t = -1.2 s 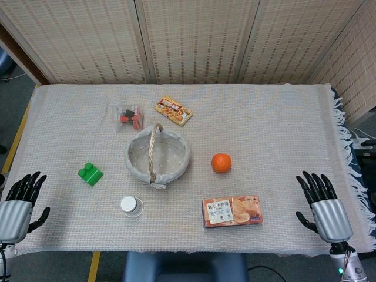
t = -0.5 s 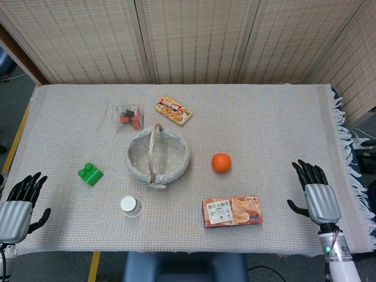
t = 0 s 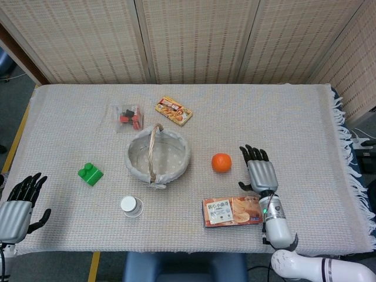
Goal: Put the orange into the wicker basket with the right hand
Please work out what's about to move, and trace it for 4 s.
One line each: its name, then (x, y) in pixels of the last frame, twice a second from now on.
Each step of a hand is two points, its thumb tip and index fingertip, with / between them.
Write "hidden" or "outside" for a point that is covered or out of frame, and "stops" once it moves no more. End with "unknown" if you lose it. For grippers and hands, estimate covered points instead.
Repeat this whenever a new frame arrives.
orange: (222, 163) (222, 163) (220, 163) (211, 159) (201, 143) (182, 153) (167, 160) (165, 152) (165, 152)
right robot hand: (240, 183)/(241, 147) (220, 178)/(220, 144) (216, 177)/(217, 146) (206, 169)/(207, 141) (195, 155)/(196, 128) (177, 164)/(176, 139) (165, 171)/(163, 144) (182, 164)/(179, 127) (230, 175)/(226, 136)

